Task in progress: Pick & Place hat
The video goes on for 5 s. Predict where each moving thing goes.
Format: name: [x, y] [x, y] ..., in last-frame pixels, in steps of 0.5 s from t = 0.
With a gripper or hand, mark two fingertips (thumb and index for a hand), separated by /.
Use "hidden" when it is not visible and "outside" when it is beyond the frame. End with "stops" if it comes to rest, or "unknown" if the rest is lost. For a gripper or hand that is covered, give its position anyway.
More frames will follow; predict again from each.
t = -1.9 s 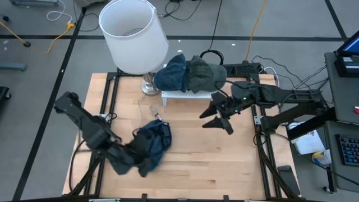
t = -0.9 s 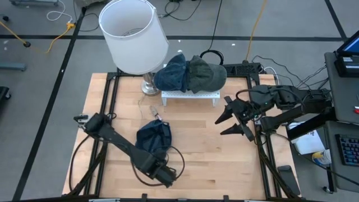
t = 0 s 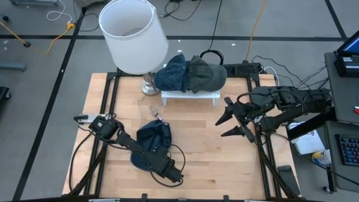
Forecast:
blue baseball cap: [152, 145] [151, 143] [150, 141] [149, 139] [160, 146] [167, 144] [167, 147] [168, 148] [169, 146] [170, 142] [171, 137]
robot's left gripper: [149, 161]/[155, 163] [148, 167]/[148, 167] [139, 162]/[139, 162] [124, 151]/[124, 151] [135, 151]/[135, 151] [149, 147]/[149, 147] [146, 147]/[146, 147] [140, 150]/[140, 150] [142, 148]/[142, 148] [142, 146]/[142, 146] [148, 138]/[148, 138]
robot's right gripper: [221, 136]/[216, 126] [219, 132]/[215, 123] [213, 124]/[212, 114] [187, 125]/[187, 117] [174, 130]/[172, 122] [177, 147]/[172, 138] [181, 153]/[175, 144] [201, 139]/[195, 132] [212, 148]/[205, 143] [231, 131]/[223, 128] [207, 135]/[203, 130]

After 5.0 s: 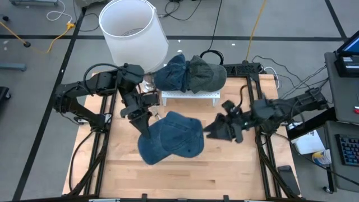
blue baseball cap: [171, 137] [172, 136] [173, 134] [170, 138] [168, 141] [172, 138] [177, 137] [176, 142] [175, 146] [174, 145] [176, 142]
robot's left gripper: [148, 138]/[148, 138] [149, 134]/[149, 134] [153, 133]/[153, 133] [152, 133]/[152, 133] [143, 137]/[143, 137] [149, 135]/[149, 135] [150, 139]/[149, 139] [146, 145]/[146, 145] [147, 146]/[147, 146] [149, 144]/[148, 144] [151, 140]/[151, 140]
robot's right gripper: [207, 135]/[203, 130] [201, 137]/[200, 132] [194, 138]/[193, 132] [201, 142]/[193, 137] [203, 144]/[201, 138] [188, 147]/[183, 138] [217, 139]/[204, 126] [194, 140]/[191, 130] [211, 132]/[207, 127] [208, 138]/[203, 134] [207, 146]/[202, 144]

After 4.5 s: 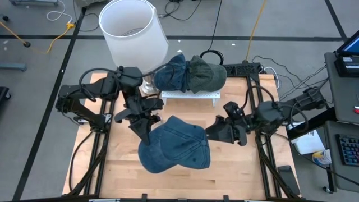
blue baseball cap: [174, 145] [176, 142] [201, 135] [227, 124] [212, 106] [198, 90] [184, 73] [173, 61] [173, 66] [172, 68] [171, 69]
robot's left gripper: [149, 144]/[148, 144] [151, 140]/[151, 140] [159, 139]/[156, 140] [176, 126]/[176, 131] [171, 123]/[171, 132] [157, 120]/[156, 129] [150, 107]/[149, 116] [151, 98]/[151, 106] [151, 94]/[152, 102] stops
robot's right gripper: [208, 138]/[203, 134] [207, 146]/[202, 144] [223, 140]/[223, 140] [240, 120]/[240, 119] [217, 98]/[217, 98] [195, 68]/[195, 68] [180, 40]/[180, 40] [171, 45]/[171, 45] [167, 55]/[167, 55] [171, 54]/[171, 54] [174, 58]/[174, 58]

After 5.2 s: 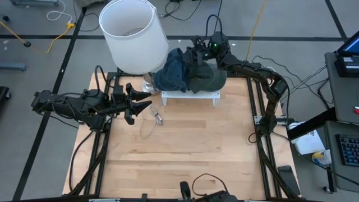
human hand: outside outside outside outside outside [206, 200]/[207, 194] [200, 198]/[200, 192] [195, 196]/[192, 189] [198, 199]/[196, 192] outside outside
robot's left gripper: [151, 94]/[152, 102] [151, 94]/[152, 101] [151, 94]/[152, 102] [153, 96]/[153, 104] [153, 98]/[153, 105] [153, 98]/[153, 106] [153, 98]/[153, 105] [153, 98]/[153, 106] [153, 97]/[153, 104] [149, 106]/[147, 114] [138, 109]/[136, 117]
robot's right gripper: [175, 58]/[175, 58] [174, 55]/[174, 55] [177, 62]/[177, 62] [180, 67]/[180, 67] [181, 68]/[182, 64] [181, 58]/[182, 49] [174, 67]/[175, 60] [176, 73]/[177, 67] [177, 66]/[178, 57] [188, 89]/[188, 82] [208, 119]/[205, 111]

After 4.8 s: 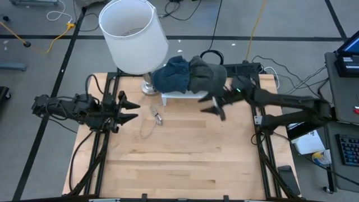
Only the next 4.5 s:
robot's left gripper: [141, 107]/[139, 115] [136, 115]/[133, 123] [136, 117]/[134, 125] [138, 118]/[136, 125] stops
robot's right gripper: [198, 108]/[197, 100] [214, 126]/[212, 118] [221, 129]/[218, 121] [223, 129]/[221, 121] [227, 129]/[225, 121] stops

